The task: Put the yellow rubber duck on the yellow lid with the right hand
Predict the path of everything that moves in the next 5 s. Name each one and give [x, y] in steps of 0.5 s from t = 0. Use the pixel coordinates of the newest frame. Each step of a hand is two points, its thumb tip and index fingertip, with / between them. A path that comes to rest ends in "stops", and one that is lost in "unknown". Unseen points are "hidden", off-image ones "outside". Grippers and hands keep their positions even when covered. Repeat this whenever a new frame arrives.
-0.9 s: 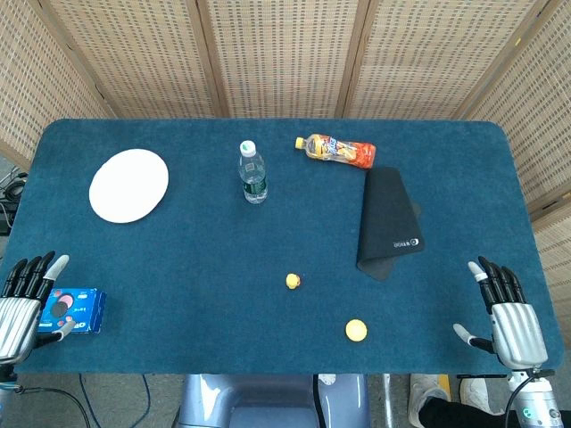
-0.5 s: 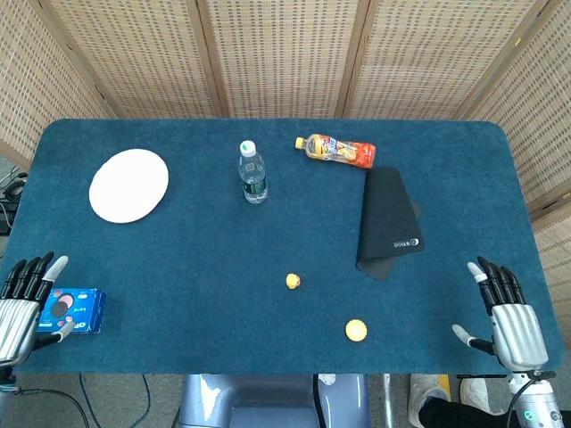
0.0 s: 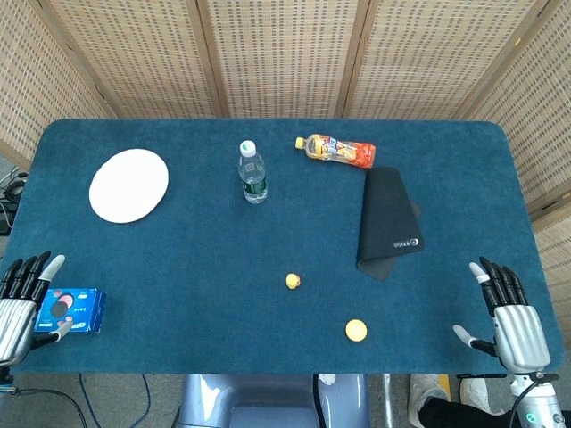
yellow rubber duck: [293, 281] [293, 281] [293, 281] [293, 281] [293, 281] [293, 281] [293, 281] [293, 281] [293, 285] [290, 283] [313, 284]
right robot hand: [455, 326]/[471, 264] [441, 320]/[448, 264] [395, 298]/[387, 247] [341, 297]/[332, 257] [308, 299]/[299, 266] [297, 299]/[289, 270] [291, 295]/[285, 270] [292, 291]/[288, 272] [293, 294]/[290, 276] [291, 292]/[287, 274] [314, 294]/[311, 275]

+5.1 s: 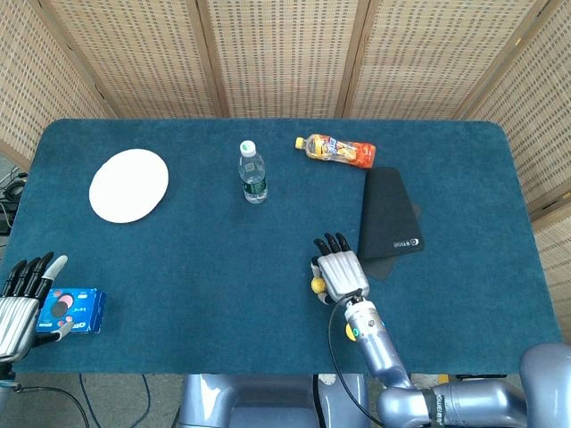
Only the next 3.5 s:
yellow rubber duck: [319, 284] [336, 311] [351, 323] [354, 327] stops
right robot hand: [320, 294]/[317, 276] [338, 321]/[335, 302] [352, 333]/[349, 314] [356, 336]/[352, 318] [355, 338]/[351, 319] [358, 339]/[350, 308] [379, 329]/[372, 283] [416, 318]/[419, 257]

